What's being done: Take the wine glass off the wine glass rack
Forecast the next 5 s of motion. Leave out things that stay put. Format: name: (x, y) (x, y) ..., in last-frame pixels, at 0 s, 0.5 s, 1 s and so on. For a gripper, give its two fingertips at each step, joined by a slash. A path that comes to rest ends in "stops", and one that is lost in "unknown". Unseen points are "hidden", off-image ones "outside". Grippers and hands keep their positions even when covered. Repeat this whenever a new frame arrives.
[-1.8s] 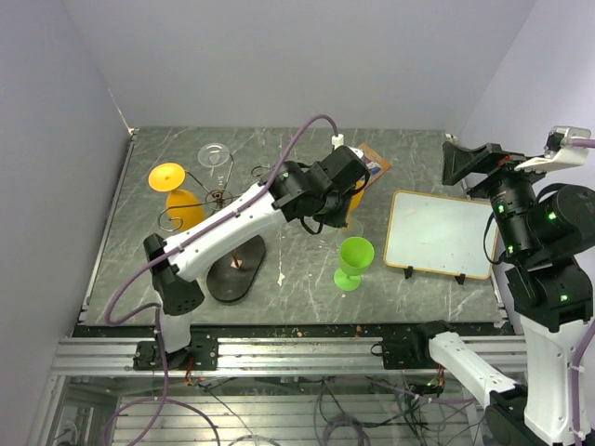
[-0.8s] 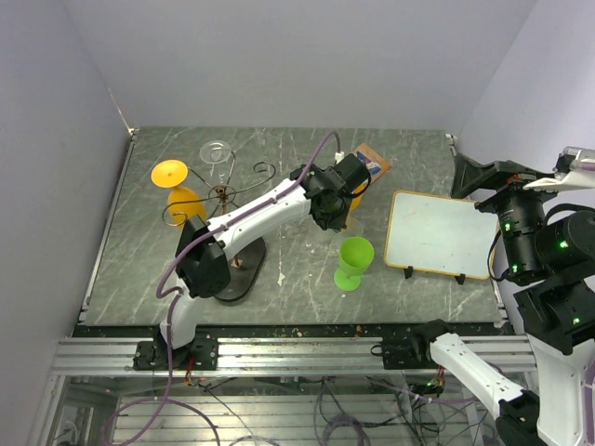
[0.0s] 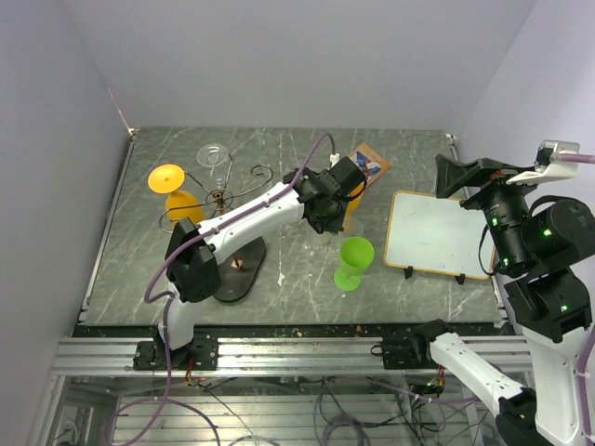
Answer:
robot's left gripper: (333, 233)/(335, 233) (331, 239)/(333, 239) (322, 234)/(342, 239) (330, 215)/(352, 220) (318, 191)/(341, 201) (235, 162)/(270, 167) (197, 126)/(222, 119) (193, 144)/(209, 137) (195, 151)/(209, 145) (201, 157)/(212, 153) (205, 156)/(211, 154)
robot's right gripper: (439, 153)/(482, 156) (435, 155)/(478, 158) (435, 155)/(477, 158) (430, 156)/(471, 158) (393, 146)/(428, 147) (328, 152)/(350, 152) (318, 170)/(337, 167) (311, 178)/(329, 175) stops

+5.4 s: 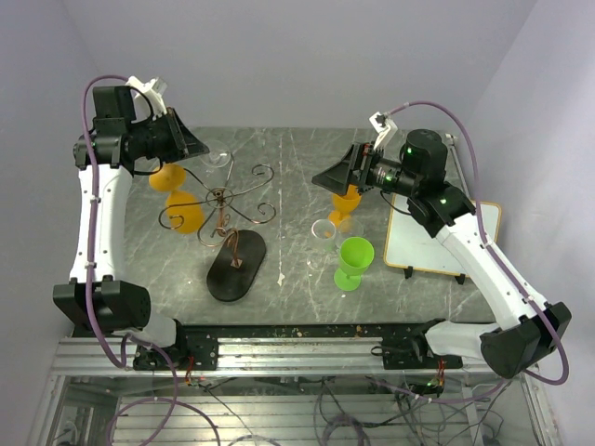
clear wine glass: (217, 176) (217, 176) (217, 175) (215, 171) (214, 167) (221, 165) (220, 169) (216, 171) (200, 160) (191, 137) (214, 74)
robot's left gripper: (208, 151)/(209, 151) (210, 152)/(211, 152) (213, 150)/(213, 150) (213, 145)/(213, 145) (215, 140)/(215, 140) (225, 139)/(225, 139) (223, 144)/(223, 144) (218, 149)/(218, 149) (191, 142)/(191, 142) (190, 115)/(190, 115) (192, 62)/(192, 62)

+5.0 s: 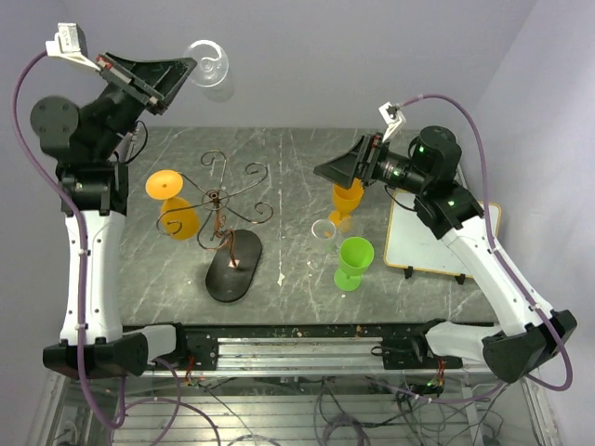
clear wine glass: (213, 72) (237, 100) (245, 128) (266, 141) (302, 120) (323, 129) (310, 184) (306, 199) stops
robot's left gripper: (193, 61)/(193, 61) (191, 92)/(191, 92) (195, 122)/(195, 122) (190, 134)/(190, 134) (196, 149)/(184, 151) (181, 156)/(187, 153) (153, 167)/(173, 162) (149, 182)/(174, 172) (160, 158)/(185, 146) (139, 160)/(165, 137) (134, 199)/(148, 177)
robot's right gripper: (315, 169)/(330, 165) (313, 134)/(309, 128) (298, 142)/(283, 133) (302, 149)/(300, 147) (342, 130)/(341, 128) (330, 132)/(331, 132) (307, 173)/(309, 172) (302, 196)/(303, 196) (300, 202)/(302, 201) (292, 201)/(308, 195) (300, 170)/(322, 162)

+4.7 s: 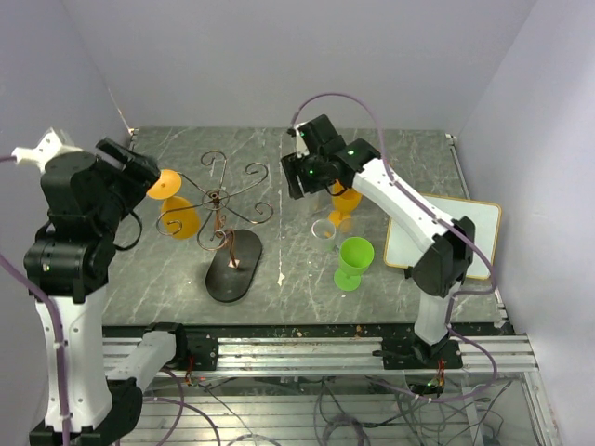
orange plastic wine glass: (174, 204) (174, 204) (174, 204) (170, 205) (162, 205) (158, 202) (164, 196) (168, 192) (172, 188) (180, 184) (181, 200)
robot's left gripper: (132, 183)/(153, 159) (142, 198)/(154, 178) (151, 195)/(159, 182) (153, 189)/(157, 182) (155, 178)/(155, 178) (155, 175)/(155, 175) (157, 170)/(157, 170) (162, 166)/(162, 166) (156, 164)/(156, 164) (169, 158)/(169, 158) (168, 175)/(168, 175)
robot's right gripper: (292, 194)/(311, 186) (303, 167)/(328, 157) (306, 167)/(332, 157) (307, 166)/(334, 156) (307, 165)/(334, 155) (312, 164)/(341, 152) (313, 162)/(342, 150) stops

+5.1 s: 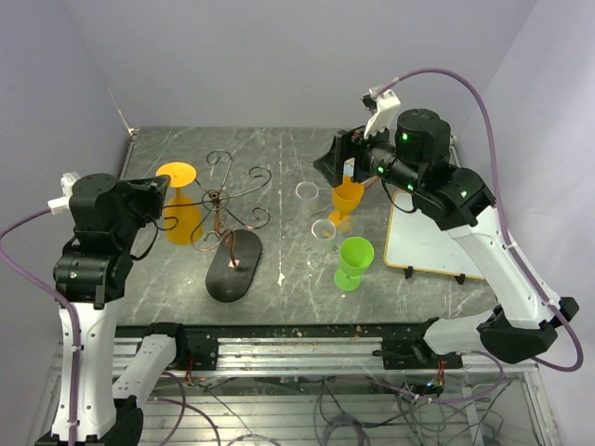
orange plastic wine glass: (180, 203) (114, 177) (135, 143) (223, 118) (230, 149) (237, 165) (274, 163) (319, 181) (331, 245) (325, 273) (321, 278)
robot's left gripper: (165, 177)/(165, 177) (88, 177)/(88, 177) (107, 114)/(107, 114) (170, 128)/(170, 128) (170, 161)/(170, 161) (167, 170)/(167, 170) (189, 170)/(169, 181) (174, 166)/(170, 182) (158, 171)/(173, 170) (147, 172)/(168, 168) (132, 175)/(159, 172)
robot's right gripper: (315, 162)/(345, 149) (306, 165)/(333, 151) (277, 177)/(279, 162) (286, 156)/(278, 140) (303, 159)/(281, 135) (311, 175)/(290, 159) (312, 177)/(311, 176) (365, 179)/(365, 178) (346, 261)/(346, 259) (332, 274)/(332, 273) (317, 284)/(318, 283)

